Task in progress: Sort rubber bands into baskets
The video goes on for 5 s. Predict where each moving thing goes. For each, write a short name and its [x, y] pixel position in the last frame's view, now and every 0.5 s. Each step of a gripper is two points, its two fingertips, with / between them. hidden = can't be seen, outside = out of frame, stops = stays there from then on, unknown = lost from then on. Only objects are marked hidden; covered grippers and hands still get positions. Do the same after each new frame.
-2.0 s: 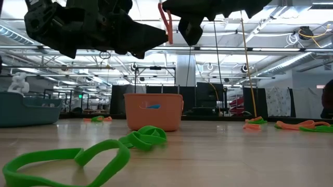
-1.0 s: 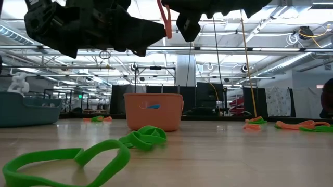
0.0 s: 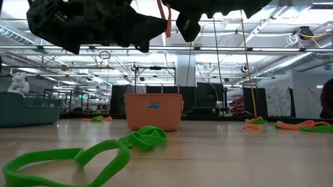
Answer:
orange rubber band: [165, 16] [167, 29] [132, 60] [94, 75] [57, 90] [34, 99] hidden hidden hidden hidden hidden
robot's left gripper: [170, 25]/[169, 24] [169, 28]/[169, 28] [138, 58]/[138, 58] [76, 75]/[76, 75] [31, 97]/[31, 97] [25, 98]/[24, 99] [12, 98]/[8, 98] [74, 72]/[74, 73] [148, 46]/[144, 41] [156, 43]/[150, 39] [153, 46]/[146, 42]
robot's right gripper: [165, 1]/[165, 1] [170, 21]/[167, 31] [204, 49]/[195, 63] [214, 37]/[200, 54] [210, 28]/[196, 46] [212, 29]/[196, 47] [211, 29]/[196, 47] [204, 36]/[191, 51] [271, 48]/[255, 69] outside outside

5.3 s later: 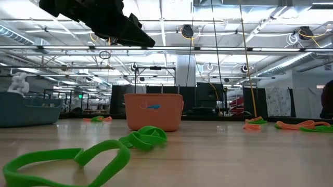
orange rubber band: hidden hidden hidden hidden [307, 2] hidden hidden hidden hidden hidden [181, 21]
robot's left gripper: [154, 44]/[147, 40] [153, 45]/[147, 41] [154, 45]/[147, 40] [158, 32]/[151, 25] outside outside outside outside outside outside outside

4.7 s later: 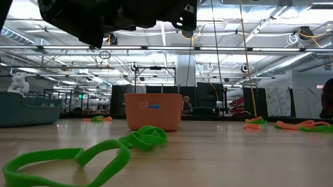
orange rubber band: hidden [181, 21] [87, 82] [62, 84] [40, 89] [34, 100] [34, 100] hidden hidden hidden hidden
robot's left gripper: outside [185, 37]/[185, 37] [83, 80]/[83, 80] [21, 81]/[21, 81] [24, 89]/[24, 89] [20, 101]/[19, 101] [21, 99]/[16, 101] [52, 80]/[47, 81] [132, 38]/[131, 35] [128, 52]/[126, 49] [128, 57]/[126, 55]
robot's right gripper: outside [266, 3]/[241, 26] [223, 42]/[209, 48] [200, 81]/[190, 77] [193, 80]/[188, 80] [186, 73]/[182, 76] [185, 72]/[181, 76] [183, 72]/[180, 75] [210, 88]/[208, 89] [186, 91]/[187, 94] [169, 105]/[171, 108]

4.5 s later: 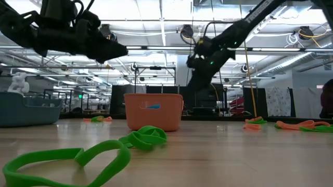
robot's left gripper: [128, 52]/[126, 49] [128, 57]/[126, 55] [128, 58]/[126, 55] [128, 54]/[126, 51] [128, 53]/[127, 50] [128, 56]/[126, 53] [131, 62]/[130, 57] [148, 85]/[152, 79] [156, 91]/[160, 84] [156, 92]/[161, 85] [159, 90]/[163, 84]
robot's right gripper: [186, 91]/[187, 94] [169, 105]/[171, 108] [169, 114]/[172, 116] [171, 120]/[174, 119] [172, 120]/[174, 120] [171, 114]/[171, 113] [167, 85]/[167, 85] [164, 89]/[164, 89] stops

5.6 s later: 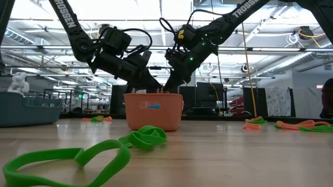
orange rubber band: [161, 92] [155, 92] [106, 89] [57, 86] [27, 85] hidden hidden hidden hidden hidden hidden
robot's left gripper: [161, 87]/[161, 87] [159, 88]/[159, 87] [127, 68]/[127, 67] [53, 74]/[53, 74] [26, 80]/[26, 79] [29, 81]/[30, 81] [31, 86]/[34, 83] [68, 72]/[71, 69] [102, 94]/[106, 94] [104, 107]/[109, 107] [107, 115]/[111, 116]
robot's right gripper: [164, 90]/[164, 90] [167, 90]/[169, 90] [171, 90]/[171, 91] [167, 87]/[168, 88] [166, 86]/[167, 87] [166, 86]/[166, 87] [166, 86]/[166, 87] [166, 86]/[166, 87] [176, 93]/[176, 94] stops

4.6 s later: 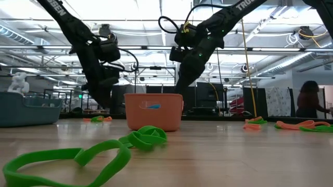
orange rubber band: [107, 119] [107, 119] [107, 119] [109, 114] [117, 90] [104, 76] [80, 77] [64, 88] [47, 99] [37, 106] [37, 106]
robot's left gripper: [104, 108]/[109, 108] [106, 117]/[110, 117] [106, 120]/[108, 121] [111, 116]/[111, 116] [126, 86]/[126, 86] [117, 64]/[117, 64] [80, 69]/[80, 69] [53, 71]/[53, 71] [47, 74]/[48, 72] [60, 68]/[60, 63] [63, 98]/[62, 95]

